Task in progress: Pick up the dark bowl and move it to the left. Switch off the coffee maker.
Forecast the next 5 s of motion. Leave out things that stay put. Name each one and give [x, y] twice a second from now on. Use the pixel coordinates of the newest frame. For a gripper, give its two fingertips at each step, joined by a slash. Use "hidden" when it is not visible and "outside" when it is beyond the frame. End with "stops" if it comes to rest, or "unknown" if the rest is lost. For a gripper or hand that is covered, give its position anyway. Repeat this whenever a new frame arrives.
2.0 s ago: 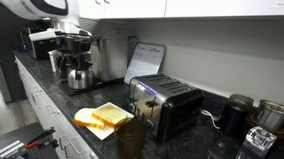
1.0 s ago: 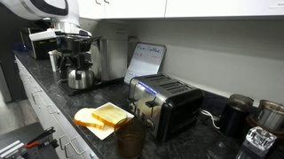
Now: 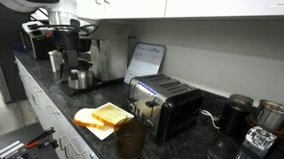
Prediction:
gripper: [75, 80]/[72, 76] [74, 77]/[73, 73] [75, 77]/[76, 73] [78, 85]/[91, 78] [76, 87]/[92, 79] [75, 90]/[94, 81] [71, 102]/[102, 91] [74, 102]/[104, 91] [78, 108]/[109, 97] [82, 125]/[112, 116] [90, 133]/[119, 124]

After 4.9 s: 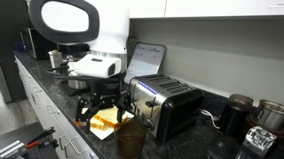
dark translucent brown bowl: [130, 138] [130, 138] [130, 138] [129, 136] [129, 133] [125, 115] [114, 88] [103, 72] [98, 70] [92, 72] [81, 76]
gripper: [89, 132]/[118, 123] [94, 137]/[121, 129] [98, 140]/[118, 134] [107, 139]/[112, 138] [114, 135]/[115, 134] [113, 115]/[114, 114] [101, 83]/[102, 83] [95, 71]/[96, 70] [94, 70]/[94, 70] [90, 70]/[91, 70] [78, 75]/[79, 75]

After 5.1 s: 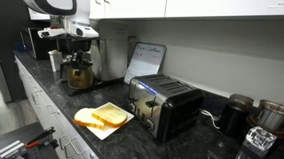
dark translucent brown bowl: [80, 77] [80, 86] [81, 91] [79, 97] stops
gripper: [78, 76]/[78, 76] [77, 87]/[77, 87] [79, 93]/[79, 93] [79, 93]/[81, 90] [84, 79]/[88, 71] [86, 57]/[90, 48] [85, 57]/[89, 48] [77, 46]/[79, 39] [70, 34]/[71, 27] [66, 27]/[67, 20] [64, 24]/[63, 19]

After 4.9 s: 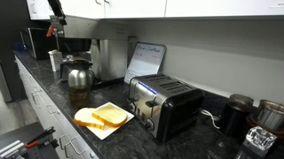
gripper: [64, 25]/[63, 19] [61, 19]/[58, 16] [51, 6]/[45, 4] [47, 10]/[37, 6] [45, 11]/[32, 5] [59, 15]/[49, 9] [58, 15]/[48, 9] [54, 16]/[43, 11] [46, 19]/[33, 12] [42, 21]/[34, 18] [40, 25]/[40, 25]

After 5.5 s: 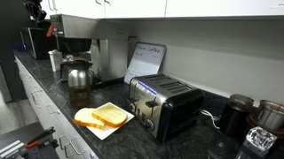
gripper: [40, 27]/[40, 27] [43, 30]/[43, 30] [49, 31]/[48, 31] [52, 30]/[52, 30] [52, 30]/[52, 30] [52, 34]/[52, 34] [52, 35]/[52, 35] [52, 34]/[52, 34] [50, 30]/[50, 30] stops

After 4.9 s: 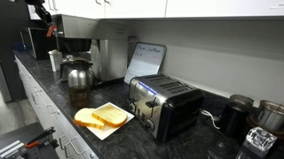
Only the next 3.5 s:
gripper: [52, 30]/[52, 30] [52, 30]/[52, 30] [52, 30]/[52, 30] [52, 31]/[52, 31] [54, 35]/[54, 35] [53, 35]/[53, 35] [45, 30]/[45, 29] [40, 26]/[37, 24]

